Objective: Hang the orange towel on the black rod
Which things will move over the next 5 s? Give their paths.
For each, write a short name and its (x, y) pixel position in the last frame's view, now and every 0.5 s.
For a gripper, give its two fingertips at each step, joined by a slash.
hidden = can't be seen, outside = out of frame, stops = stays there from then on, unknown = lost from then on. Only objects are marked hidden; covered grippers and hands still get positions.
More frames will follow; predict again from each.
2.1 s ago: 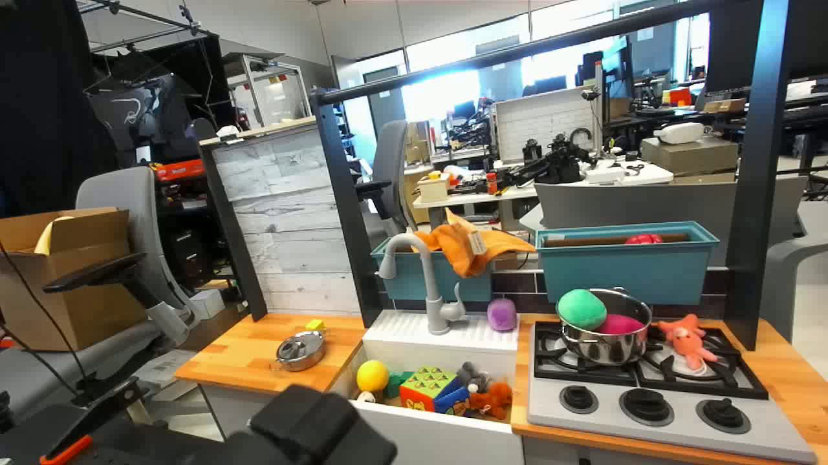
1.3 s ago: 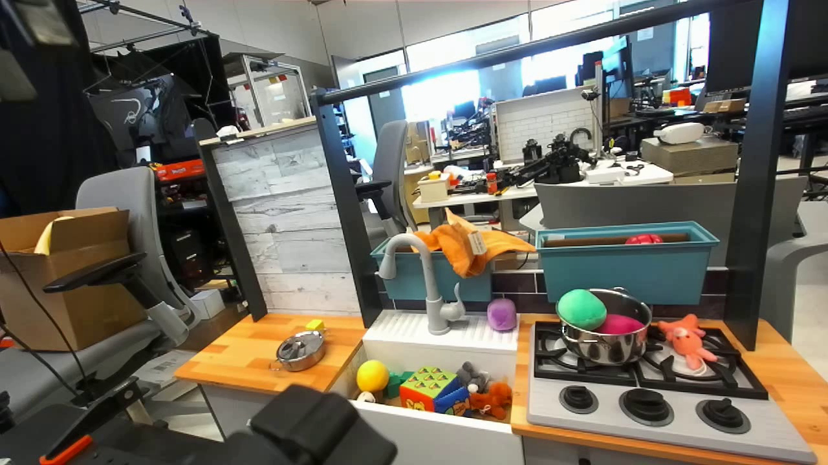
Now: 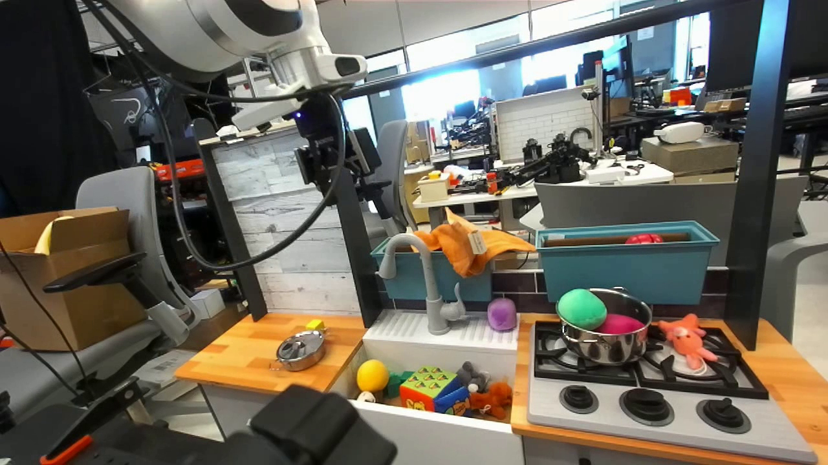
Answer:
orange towel: (468, 244) (468, 244) (468, 244) (468, 245) (468, 245) (468, 246) (468, 248) (468, 247) (469, 246) (467, 235) (456, 213)
gripper: (372, 199)/(336, 205) (412, 192)/(383, 195) (433, 194)/(410, 192) (467, 222)/(447, 216) (489, 233)/(468, 224) (467, 242)/(445, 232) (461, 244)/(442, 235) (455, 244)/(448, 241) (463, 236)/(462, 236) (455, 220)/(454, 221) (438, 150)/(436, 151)

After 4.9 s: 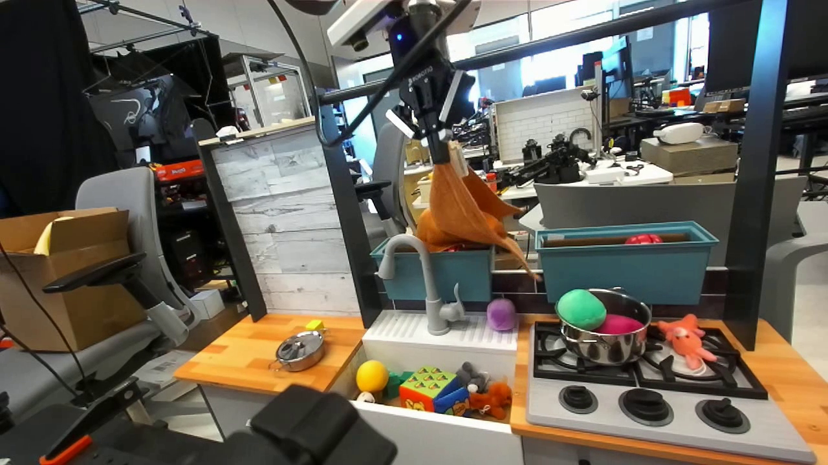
orange towel: (463, 214) (411, 202) (291, 174) (256, 128) (235, 79) (221, 34) (276, 26) (302, 11) (310, 2) (293, 1) (298, 0)
gripper: (444, 160)/(442, 160) (363, 95)/(361, 96) (239, 41)/(238, 42) outside outside outside outside outside outside outside outside

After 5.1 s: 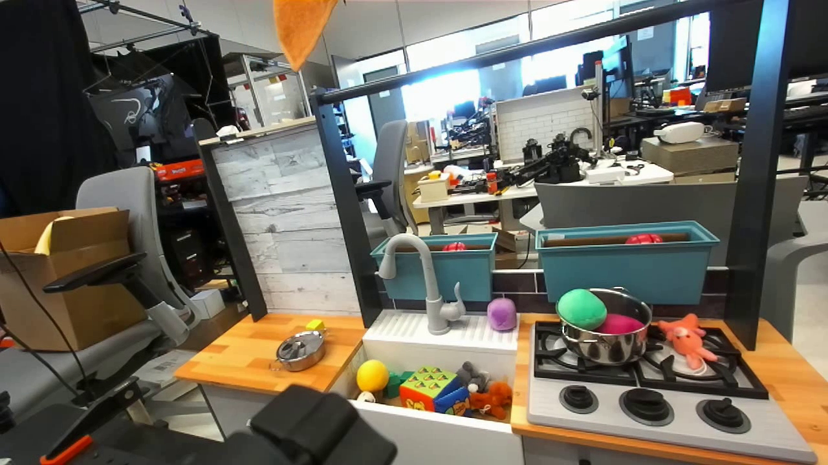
orange towel: (303, 0) (368, 0) (382, 19) (375, 53) (326, 58) (321, 68) (320, 78) (321, 88) (322, 103) stops
gripper: outside outside outside outside outside outside outside (259, 43)/(260, 44) (288, 98)/(290, 99) (291, 110)/(304, 117) (280, 95)/(317, 118)

